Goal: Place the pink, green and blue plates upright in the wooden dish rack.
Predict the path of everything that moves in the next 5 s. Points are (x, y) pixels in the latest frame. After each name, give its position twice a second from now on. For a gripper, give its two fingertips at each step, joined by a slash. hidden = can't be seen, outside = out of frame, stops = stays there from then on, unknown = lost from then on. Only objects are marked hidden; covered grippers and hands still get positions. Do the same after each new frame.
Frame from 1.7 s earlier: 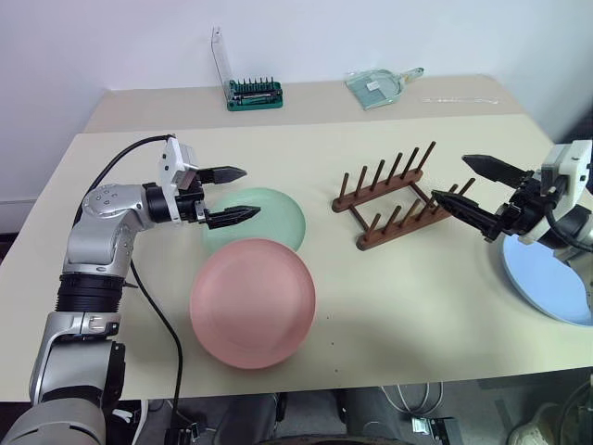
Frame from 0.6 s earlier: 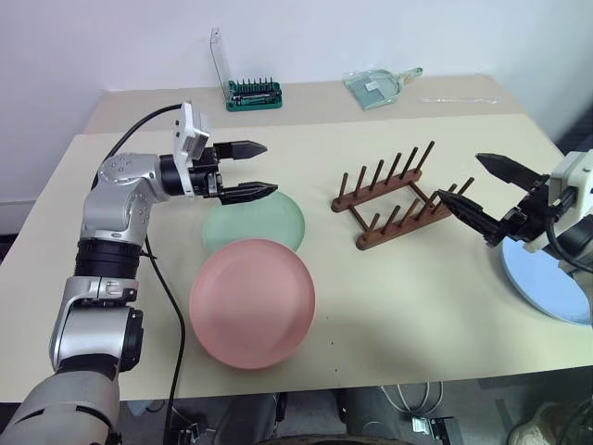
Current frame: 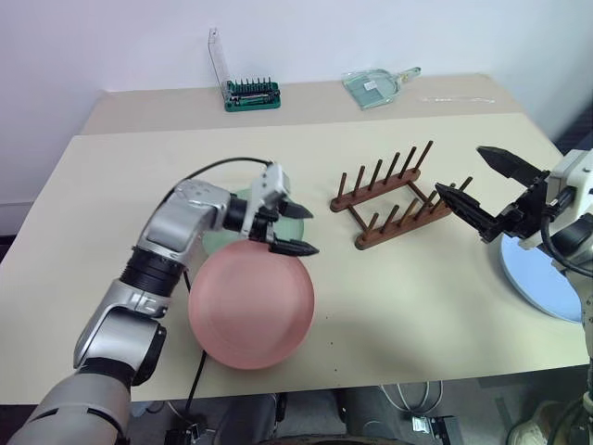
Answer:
pink plate: (252, 303) (253, 304) (256, 307) (262, 307) (266, 308) (269, 308) (269, 309) (267, 318) (265, 322) (263, 325) (261, 327)
wooden dish rack: (398, 199) (398, 199) (396, 198) (397, 199) (399, 198) (400, 198) (404, 213) (413, 234) (412, 234) stops
left gripper: (313, 216)/(319, 251) (335, 221)/(343, 255) (355, 225)/(364, 258) (359, 224)/(369, 255) (362, 226)/(370, 249) (360, 233)/(365, 242) (353, 244)/(357, 251) (355, 252)/(358, 269) (325, 226)/(330, 242) (296, 200)/(303, 215) (269, 165)/(277, 174)
right gripper: (476, 148)/(435, 184) (479, 159)/(437, 191) (482, 168)/(437, 197) (488, 170)/(441, 200) (495, 171)/(446, 201) (501, 170)/(451, 200) (500, 167)/(451, 197) (498, 171)/(449, 200) (496, 169)/(448, 199) (493, 167)/(446, 197) (485, 176)/(455, 196)

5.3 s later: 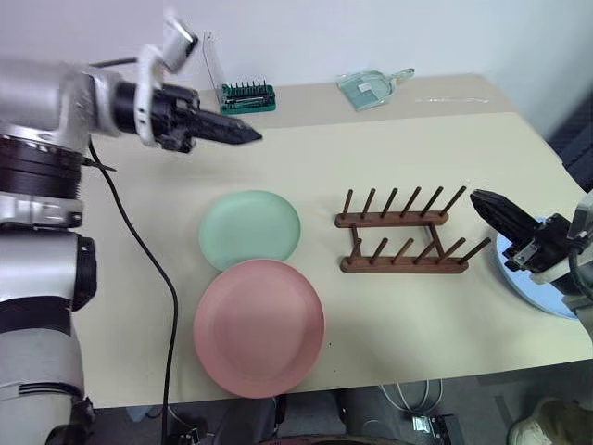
wooden dish rack: (407, 235) (407, 235) (410, 235) (410, 235) (410, 233) (409, 218) (399, 195) (395, 188) stops
left gripper: (256, 135)/(262, 137) (313, 159)/(325, 167) (347, 273)/(350, 286) (368, 287)/(371, 295) (364, 274)/(367, 281) (366, 255)/(369, 261) (359, 234)/(362, 240) (353, 226)/(356, 232) (347, 221)/(349, 228) (343, 207)/(346, 214) (304, 161)/(310, 169)
right gripper: (475, 190)/(470, 195) (462, 223)/(458, 229) (453, 260)/(450, 267) (439, 279)/(436, 284) (431, 277)/(429, 281) (428, 256)/(426, 260) (418, 229)/(416, 233) (413, 225)/(411, 229) (410, 230)/(408, 234) (415, 217)/(411, 223) (438, 191)/(428, 205)

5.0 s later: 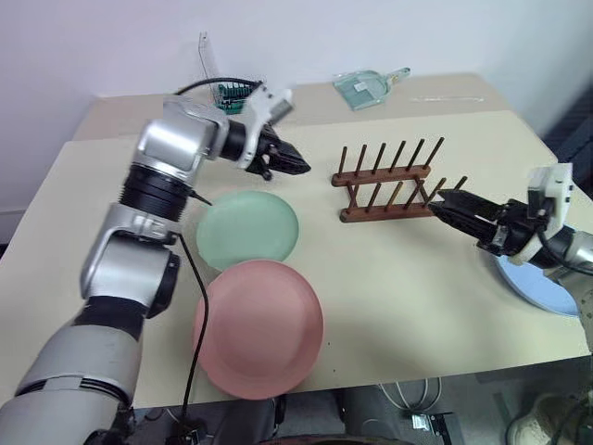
pink plate: (258, 329) (258, 329) (258, 329) (258, 329) (258, 329) (260, 326) (279, 248) (313, 99) (355, 75) (376, 81) (435, 47)
left gripper: (304, 161)/(310, 169) (246, 165)/(265, 174) (196, 187)/(221, 184) (183, 280)/(208, 276) (193, 326)/(210, 328) (211, 331)/(224, 329) (226, 261)/(233, 260) (284, 153)/(290, 149) (327, 142)/(333, 137) (339, 148)/(346, 144) (317, 138)/(333, 127)
right gripper: (438, 191)/(428, 205) (442, 193)/(430, 229) (432, 204)/(426, 256) (423, 214)/(414, 264) (426, 218)/(414, 268) (428, 217)/(414, 265) (432, 210)/(416, 257) (404, 141)/(372, 202) (381, 117)/(370, 169) (377, 142)/(383, 159) (408, 109)/(410, 118)

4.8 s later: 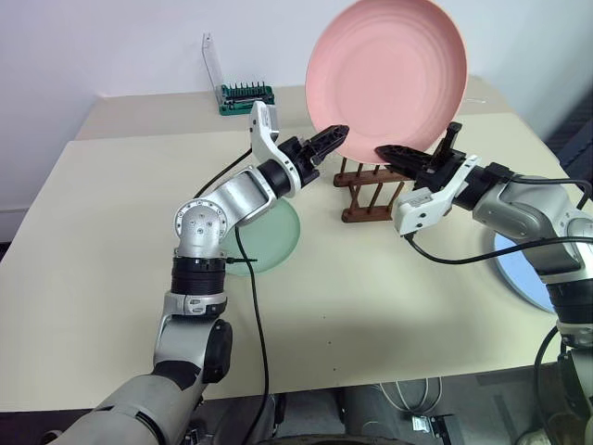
pink plate: (386, 79) (507, 0) (522, 46) (481, 110) (477, 122) (467, 138) (455, 150) stops
green plate: (248, 233) (248, 233) (248, 233) (248, 233) (248, 233) (248, 233) (246, 233) (244, 235) (244, 235) (246, 237) (263, 191)
left gripper: (336, 140)/(349, 128) (289, 135)/(309, 126) (296, 120)/(316, 154) (302, 123)/(320, 157) (303, 125)/(321, 158) (304, 127)/(322, 159) (268, 123)/(291, 149) (198, 157)/(230, 166) (182, 223)/(206, 223) (197, 231)/(210, 233) (217, 200)/(224, 198)
right gripper: (375, 149)/(382, 159) (456, 48)/(452, 56) (532, 37)/(539, 41) (504, 99)/(512, 100) (497, 109)/(505, 110) (496, 109)/(506, 111) (498, 92)/(500, 107) (472, 100)/(463, 138) (439, 130)/(437, 177) (439, 134)/(435, 177) (411, 144)/(401, 197)

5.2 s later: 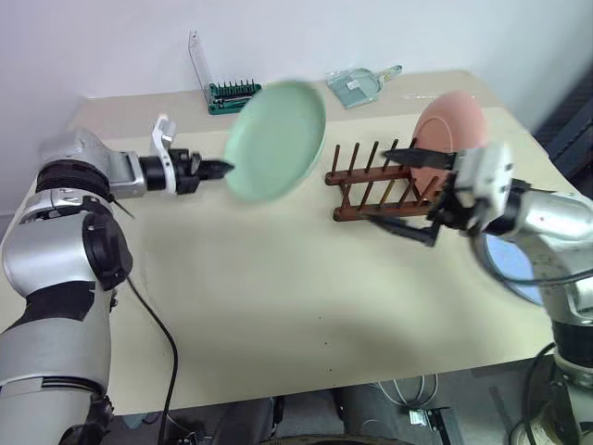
green plate: (275, 141) (296, 70) (321, 36) (344, 33) (368, 28) (389, 50) (412, 79) (435, 108) (429, 119) (416, 138) (410, 150)
left gripper: (228, 171)/(234, 167) (250, 118)/(253, 112) (259, 82)/(261, 74) (272, 72)/(275, 64) (275, 70)/(310, 43) (272, 82)/(304, 77) (276, 100)/(303, 122) (280, 119)/(301, 166) stops
right gripper: (382, 153)/(367, 217) (305, 122)/(308, 177) (344, 66)/(341, 121) (347, 113)/(352, 122) (358, 108)/(362, 118) (388, 106)/(394, 113) (425, 104)/(432, 109) (461, 103)/(470, 105) (451, 111)/(460, 113) (438, 124)/(446, 123) (446, 105)/(450, 96)

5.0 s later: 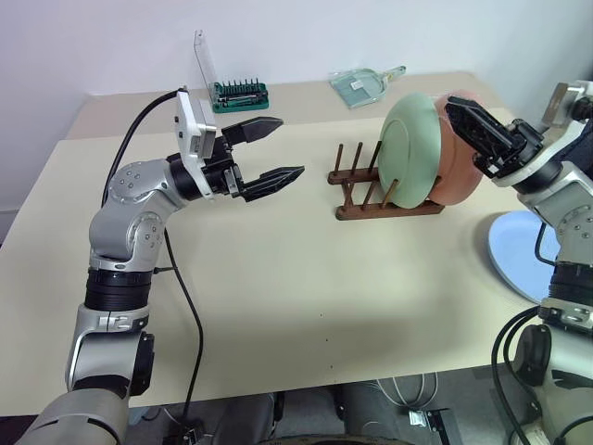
green plate: (410, 150) (412, 151) (410, 151) (410, 151) (407, 149) (407, 149) (407, 149) (407, 149) (407, 149) (409, 148) (422, 150)
blue plate: (548, 261) (548, 261) (548, 261) (550, 257) hidden (456, 0) (391, 67) (380, 99) (373, 124) (361, 149) (361, 152)
left gripper: (284, 121)/(305, 168) (287, 127)/(306, 174) (316, 175)/(319, 229) (316, 172)/(319, 227) (314, 168)/(320, 222) (307, 165)/(315, 217) (300, 159)/(309, 212) (276, 148)/(290, 198) stops
right gripper: (446, 105)/(450, 96) (489, 128)/(507, 95) (485, 286)/(512, 256) (511, 283)/(519, 276) outside (519, 0)/(528, 0) (429, 52)/(439, 54) (404, 96)/(412, 97) (390, 122)/(398, 123) (384, 133)/(391, 131) (387, 120)/(397, 105)

